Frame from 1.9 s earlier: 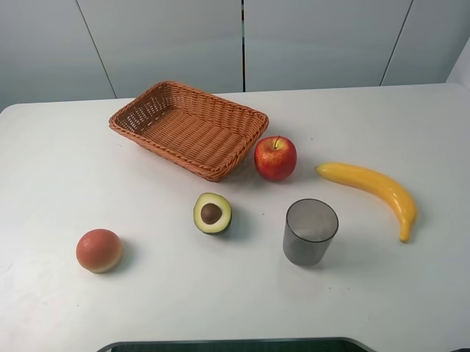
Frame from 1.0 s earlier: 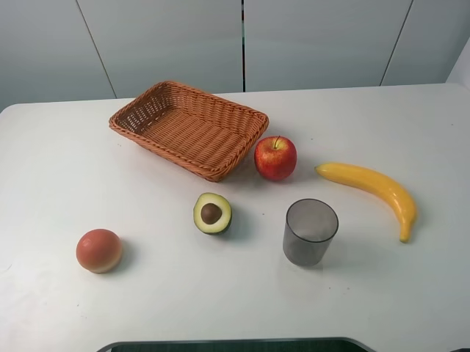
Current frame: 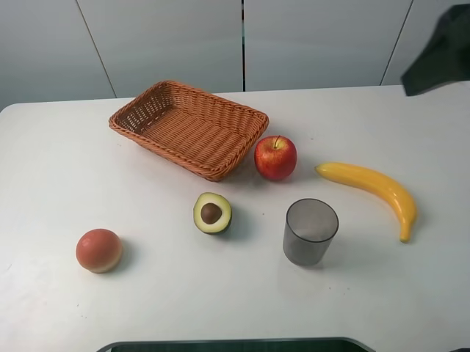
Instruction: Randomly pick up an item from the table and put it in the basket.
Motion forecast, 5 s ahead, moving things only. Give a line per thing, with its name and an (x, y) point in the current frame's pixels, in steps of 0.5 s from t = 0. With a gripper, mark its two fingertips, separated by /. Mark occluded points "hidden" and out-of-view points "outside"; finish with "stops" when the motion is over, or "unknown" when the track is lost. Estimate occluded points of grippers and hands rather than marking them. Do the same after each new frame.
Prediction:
halved avocado with pit: (212, 213) (212, 213) (212, 213) (212, 213) (212, 213) (212, 213) (214, 213) (216, 213) (215, 198) (212, 166) (203, 121)
black robot gripper: (408, 95)/(469, 87) (272, 140)/(338, 129) (200, 186)/(265, 173) (180, 207)/(244, 199) (181, 214)/(242, 206) (188, 222)/(247, 213) (194, 225)/(240, 217) (197, 225)/(236, 218) (197, 212)/(235, 202) (192, 183)/(232, 167) (183, 134)/(222, 120)

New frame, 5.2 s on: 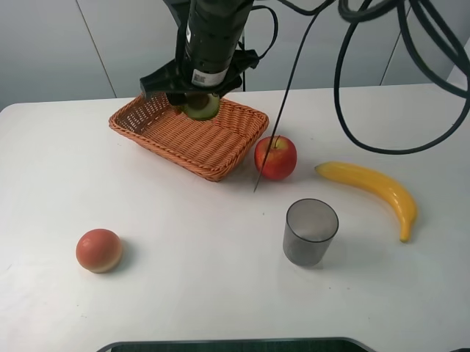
halved avocado with pit: (199, 103) (198, 116) (189, 124) (184, 129) stops
black robot gripper: (178, 111)/(215, 100) (182, 125)/(214, 114) (178, 134)/(218, 118) (184, 131)/(231, 111) (246, 118)/(303, 108) (360, 118)/(431, 116) outside outside outside outside outside

